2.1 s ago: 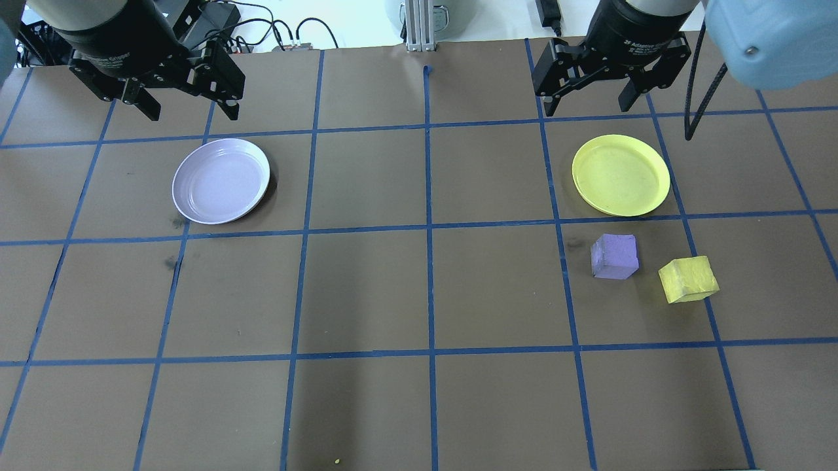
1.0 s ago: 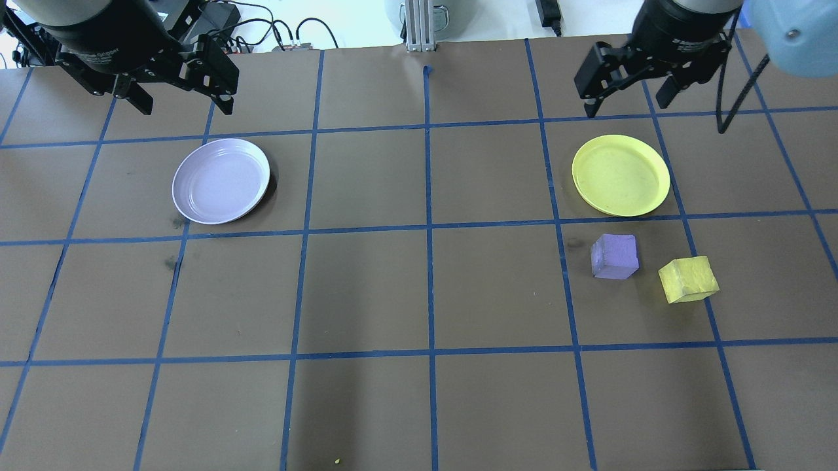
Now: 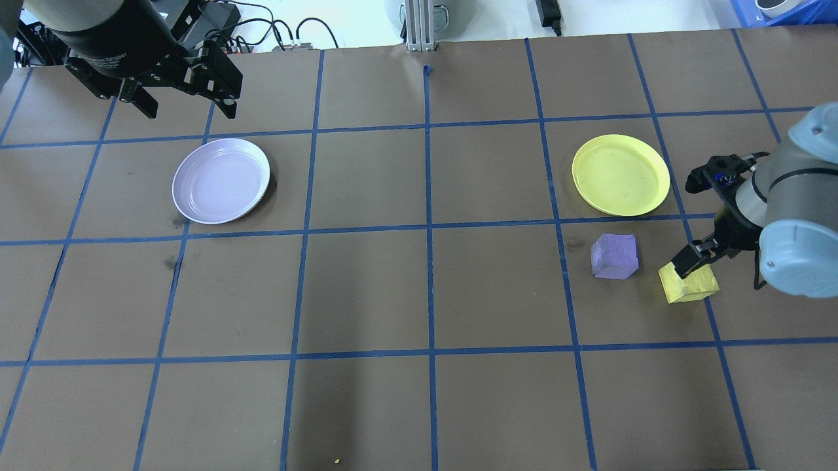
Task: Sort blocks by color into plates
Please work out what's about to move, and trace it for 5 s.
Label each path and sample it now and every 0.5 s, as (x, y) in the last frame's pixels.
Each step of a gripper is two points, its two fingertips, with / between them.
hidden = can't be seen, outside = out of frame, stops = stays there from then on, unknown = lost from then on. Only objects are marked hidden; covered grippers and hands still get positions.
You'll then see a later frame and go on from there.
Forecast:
yellow block: (689, 280) (689, 280) (689, 281) (695, 262) (706, 224) (662, 200) (638, 182) (626, 180) stops
robot's right gripper: (684, 273)/(729, 254) (670, 285)/(712, 267) (676, 283)/(700, 275) (677, 282)/(699, 275) (697, 228)/(724, 224) (644, 195)/(673, 193) (621, 179)/(656, 177) (605, 176)/(651, 173) (598, 172)/(647, 170) (593, 217)/(644, 220) (597, 260)/(628, 263)

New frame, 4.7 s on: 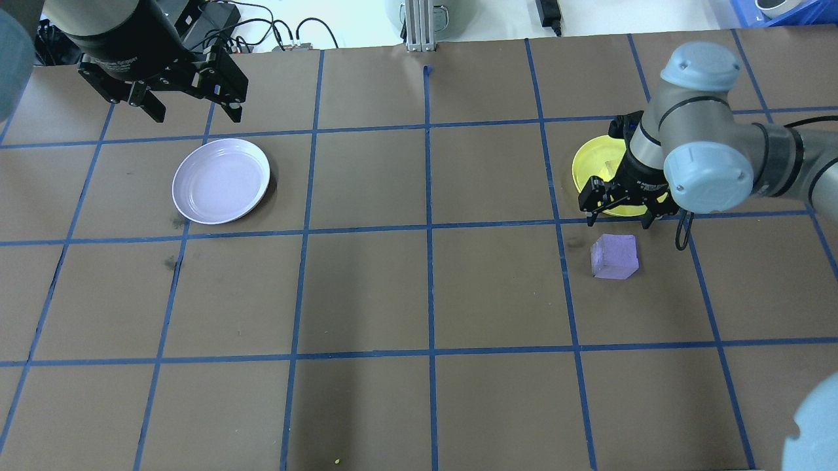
purple block: (614, 256) (613, 256) (598, 245) (542, 243) (449, 263) (380, 276) (361, 277) stops
robot's left gripper: (165, 116)/(236, 116) (163, 114)/(234, 114) (159, 114)/(232, 114) (162, 114)/(233, 114) (164, 115)/(235, 115) (165, 116)/(236, 116) (165, 117)/(236, 116) (174, 122)/(245, 116) (235, 158)/(304, 143) (283, 206)/(348, 191) (304, 246)/(365, 233)
robot's right gripper: (590, 240)/(641, 243) (599, 262)/(625, 264) (599, 245)/(623, 248) (520, 245)/(545, 245) (420, 268)/(447, 266) (339, 280)/(391, 275) (339, 276)/(390, 271) (381, 237)/(435, 234) (488, 183)/(551, 187) (549, 146)/(624, 151) (550, 146)/(625, 150)

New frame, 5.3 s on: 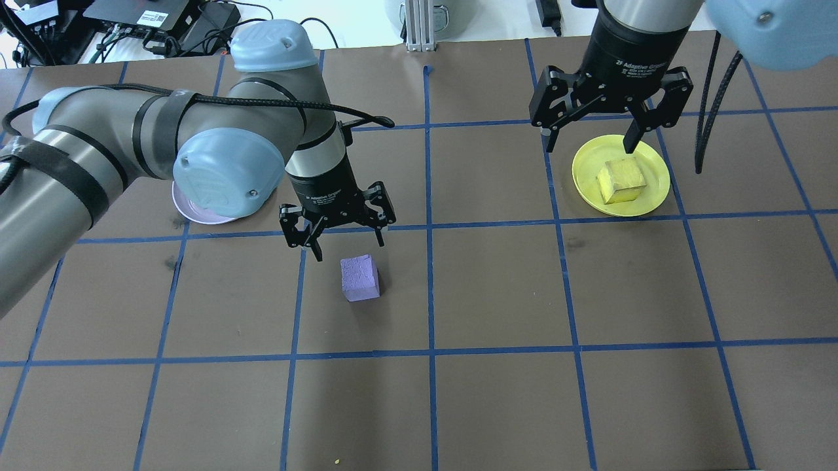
purple block: (360, 277) (360, 277) (360, 277) (361, 277) (366, 274) (355, 258) (305, 211) (252, 174) (209, 158) (210, 165) (218, 173)
robot's left gripper: (321, 256)/(379, 242) (328, 269)/(383, 259) (337, 280)/(388, 271) (355, 280)/(380, 275) (371, 275)/(371, 275) (363, 264)/(363, 264) (308, 205)/(308, 205) (213, 147)/(213, 147) (200, 149)/(203, 149) (187, 159)/(232, 164) (186, 158)/(230, 163)

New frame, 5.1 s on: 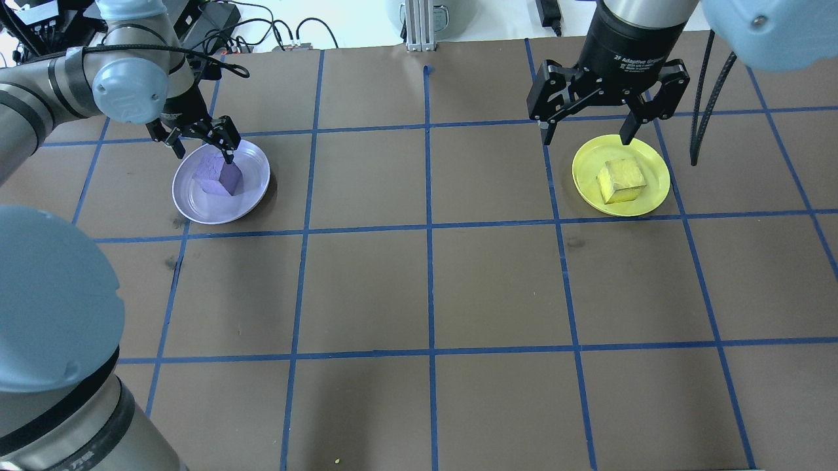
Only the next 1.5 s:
robot's left gripper: (184, 156)/(229, 161) (175, 135)/(230, 136) (222, 122)/(286, 120) (237, 124)/(304, 118)

